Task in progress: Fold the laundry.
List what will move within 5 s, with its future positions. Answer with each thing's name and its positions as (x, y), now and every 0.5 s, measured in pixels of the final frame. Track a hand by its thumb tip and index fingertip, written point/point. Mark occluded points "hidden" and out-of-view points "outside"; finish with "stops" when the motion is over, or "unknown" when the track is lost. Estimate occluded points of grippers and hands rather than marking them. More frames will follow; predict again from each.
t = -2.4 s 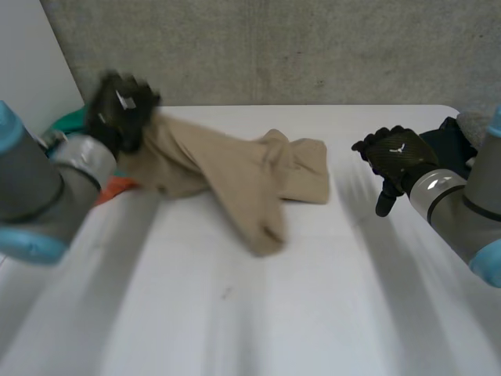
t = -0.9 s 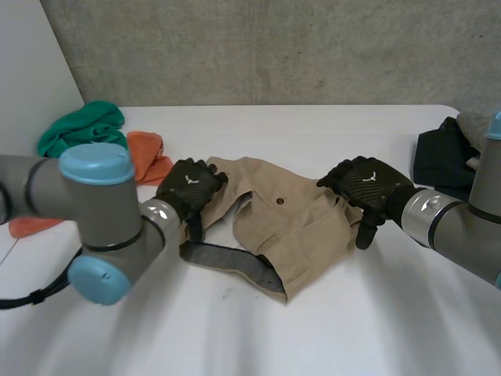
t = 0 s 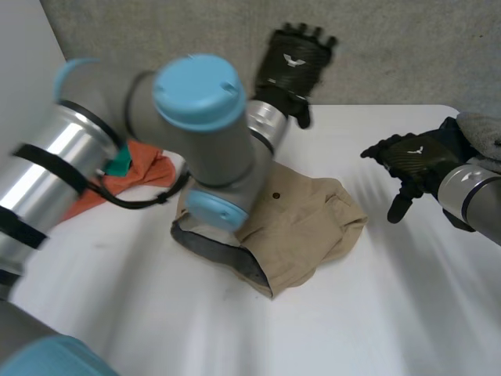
khaki shorts: (268, 221) (268, 221) (258, 201) (294, 193) (296, 198) (291, 198) (291, 199) (301, 203) (317, 204) (311, 222) (285, 219)
left robot hand: (305, 126)/(334, 41) (198, 210)/(222, 147) (178, 123)/(184, 98) (279, 116)/(297, 42) (248, 150)/(272, 79) (268, 219)/(295, 164) (294, 244)/(317, 209) (274, 201)/(297, 153) (295, 255)/(309, 192) (283, 236)/(284, 209) (210, 176)/(219, 152)
right robot hand: (393, 220)/(362, 155) (325, 272)/(277, 210) (313, 242)/(296, 209) (372, 189)/(383, 153) (387, 193)/(364, 142) (386, 204)/(345, 160) (376, 193)/(352, 175) (371, 180)/(358, 159) (337, 175)/(326, 149) (322, 198)/(315, 169) (335, 239)/(324, 204)

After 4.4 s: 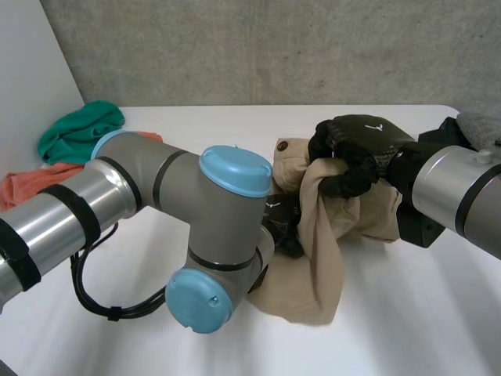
khaki shorts: (317, 223) (286, 218) (282, 226) (283, 227) (278, 189) (269, 116) (243, 56) (254, 196) (254, 196) (256, 188) (253, 172)
left robot hand: (300, 253)/(300, 223) (217, 166)/(223, 150) (183, 215)/(201, 157) (206, 267)/(223, 209) (178, 196)/(187, 164) outside (146, 70)/(152, 53) (158, 215)/(175, 154) (160, 280)/(175, 233) (174, 251)/(188, 219) (166, 184)/(177, 160)
right robot hand: (322, 188)/(313, 159) (324, 238)/(321, 208) (380, 241)/(337, 185) (367, 260)/(347, 208) (377, 212)/(357, 175) (379, 94)/(363, 67) (352, 110)/(336, 77) (364, 225)/(331, 171) (333, 238)/(292, 200) (335, 215)/(312, 188) (353, 176)/(338, 154)

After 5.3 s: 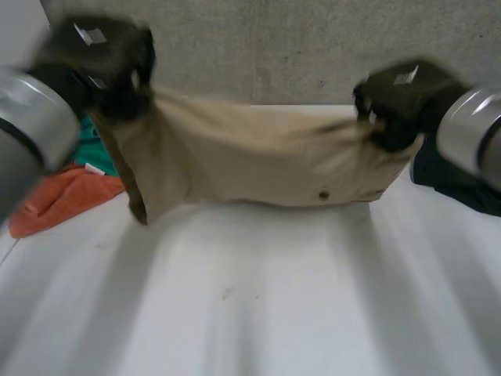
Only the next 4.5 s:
khaki shorts: (247, 153) (258, 161) (261, 54) (259, 184) (264, 234) (265, 244) (265, 244) (266, 240) (267, 235) (265, 231)
left robot hand: (141, 108)/(148, 86) (159, 132)/(168, 112) outside (183, 221)/(197, 195) (207, 186)/(233, 144) (193, 181)/(213, 152) (207, 180)/(232, 140) (201, 183)/(223, 151) (192, 213)/(211, 182) (189, 278)/(211, 230)
right robot hand: (377, 139)/(361, 114) (354, 118)/(340, 97) (361, 51)/(351, 39) (352, 232)/(330, 205) (371, 277)/(341, 253) (374, 286)/(344, 261) (373, 285)/(343, 260) (375, 284)/(344, 258) (370, 273)/(342, 248) (355, 249)/(335, 226)

